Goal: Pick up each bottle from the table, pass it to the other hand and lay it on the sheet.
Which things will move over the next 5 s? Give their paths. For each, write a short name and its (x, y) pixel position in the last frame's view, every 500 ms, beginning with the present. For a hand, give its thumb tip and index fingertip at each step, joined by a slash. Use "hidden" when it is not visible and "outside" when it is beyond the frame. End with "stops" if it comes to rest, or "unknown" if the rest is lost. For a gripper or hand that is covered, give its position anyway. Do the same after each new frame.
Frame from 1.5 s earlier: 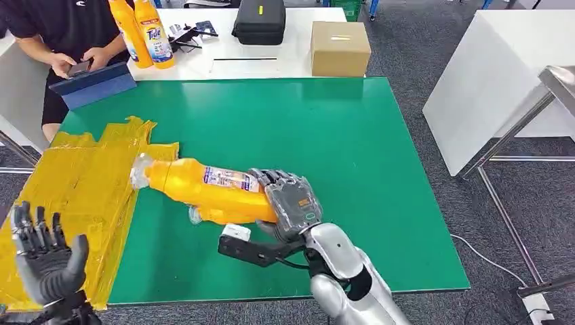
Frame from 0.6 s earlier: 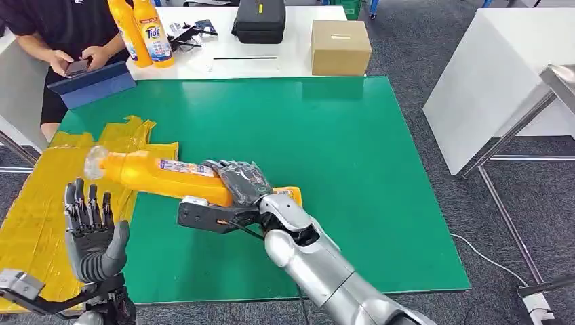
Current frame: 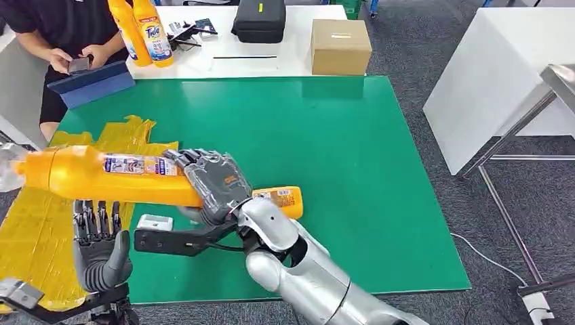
orange detergent bottle: (106, 175) (109, 189) (111, 203) (106, 219) (96, 231) (93, 234) (94, 234) (93, 234) (92, 235) (93, 235) (86, 234)
left robot hand: (124, 233)/(117, 202) (130, 229)/(119, 195) (136, 225)/(122, 187) (134, 230)/(118, 190) (126, 240)/(111, 200) (122, 242)/(110, 208) (122, 242)/(111, 208) (122, 243)/(111, 208) (121, 244)/(110, 208) (119, 245)/(107, 207) (113, 242)/(97, 209)
right robot hand: (180, 209)/(164, 153) (179, 222)/(164, 168) (177, 234)/(163, 182) (173, 247)/(157, 197) (167, 257)/(149, 207) (164, 263)/(146, 210) (160, 279)/(143, 215) (150, 287)/(141, 217) (141, 280)/(145, 212) (170, 241)/(180, 169) (209, 205)/(228, 133)
human hand on the left: (72, 59)/(67, 73) (72, 59)/(67, 72) (71, 58)/(67, 71) (63, 86)/(56, 97) (53, 122)/(41, 129) (52, 121)/(41, 129) (53, 120)/(41, 129) (65, 87)/(60, 104) (73, 57)/(67, 70) stops

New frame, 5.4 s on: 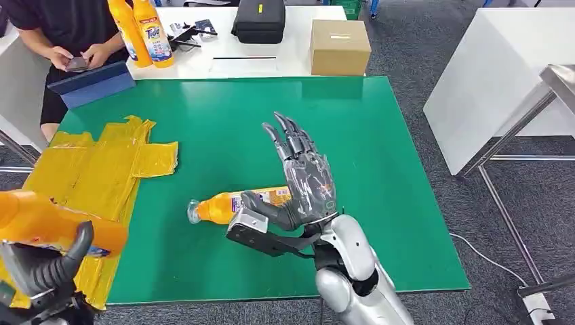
orange detergent bottle: (47, 224) (68, 196) (86, 205) (104, 214) (117, 225) (125, 245) (115, 249) (85, 161) (54, 73) (36, 20) hidden
left robot hand: (87, 224)/(43, 224) (79, 220)/(47, 179) (97, 228)/(76, 182) (115, 236)/(106, 186) (114, 239)/(105, 189) (55, 231)/(29, 190) (7, 249)/(3, 218) (6, 251)/(3, 217) (5, 253)/(3, 216) (6, 250)/(5, 210) (8, 243)/(9, 203)
right robot hand: (244, 195)/(264, 125) (253, 186)/(271, 121) (247, 189)/(264, 127) (241, 192)/(257, 133) (237, 195)/(252, 139) (239, 201)/(253, 150) (244, 210)/(255, 161) (251, 218)/(260, 171) (258, 227)/(265, 181) (263, 228)/(266, 182) (266, 223)/(261, 178)
human hand on the left: (73, 57)/(66, 70) (74, 57)/(67, 71) (63, 66)/(57, 77) (52, 74)/(46, 84) (36, 86)/(27, 98) (52, 156)/(42, 172) (92, 214)/(84, 229) (70, 144)/(74, 160) (49, 74)/(63, 91) (68, 30)/(84, 48) (115, 26)/(121, 42)
human hand on the right: (83, 56)/(88, 68) (83, 54)/(89, 68) (82, 55)/(90, 69) (82, 55)/(91, 70) (82, 56)/(92, 70) (84, 63)/(96, 68) outside outside outside (72, 63)/(84, 72) (72, 62)/(84, 72)

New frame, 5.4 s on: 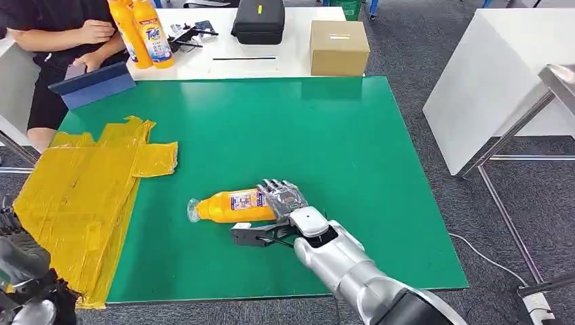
orange detergent bottle: (248, 205) (250, 206) (251, 206) (245, 178) (237, 154) (206, 152) (168, 161) (152, 177) (133, 201) (113, 222) (106, 226)
left robot hand: (7, 241)/(9, 207) (7, 239)/(9, 208) (3, 231)/(18, 190) (51, 232)/(71, 195) (100, 232)/(118, 200) (149, 228)/(150, 197) (174, 215)/(173, 187) (174, 207)/(169, 178) (164, 214)/(163, 180) (152, 222)/(157, 186) (144, 226)/(151, 189)
right robot hand: (267, 224)/(258, 186) (270, 224)/(262, 189) (271, 224)/(265, 189) (273, 203)/(265, 163) (272, 184)/(263, 139) (248, 184)/(238, 137) (216, 192)/(204, 146) (201, 205)/(188, 161) (187, 226)/(172, 181) (174, 245)/(156, 197) (171, 252)/(152, 201)
human hand on the left: (111, 24)/(113, 33) (101, 39)/(110, 43) (104, 47)/(110, 52) (104, 45)/(110, 51) (104, 43)/(111, 51) (104, 43)/(111, 50) (104, 39)/(111, 46) (104, 35)/(111, 41) outside outside (10, 33)/(3, 26)

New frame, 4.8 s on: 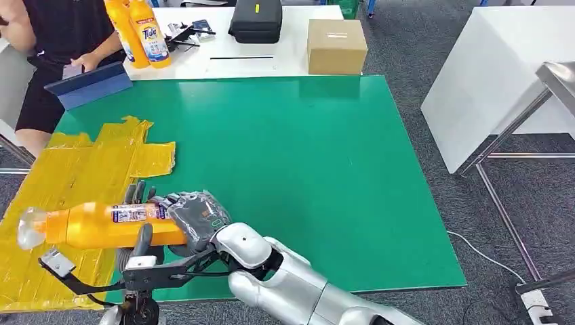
orange detergent bottle: (107, 225) (104, 226) (102, 227) (99, 228) (96, 228) (90, 229) (81, 230) (76, 224) (78, 202) (99, 204) (115, 210)
left robot hand: (147, 225)/(153, 187) (140, 226)/(148, 192) (132, 227)/(144, 198) (124, 227)/(139, 203) (121, 227)/(137, 203) (114, 229)/(130, 201) (106, 230)/(119, 199) (107, 224)/(105, 197) (116, 208)/(66, 189) (120, 216)/(96, 185) (125, 231)/(119, 188)
right robot hand: (171, 249)/(151, 199) (172, 257)/(155, 203) (173, 265)/(158, 206) (173, 273)/(162, 210) (167, 271)/(164, 211) (171, 257)/(174, 196) (196, 233)/(200, 161) (222, 215)/(228, 136) (228, 211)/(235, 136) (223, 212)/(228, 140) (216, 216)/(218, 146)
human hand on the left: (5, 20)/(2, 11) (17, 52)/(6, 49) (29, 84)/(10, 87) (41, 116)/(13, 126) stops

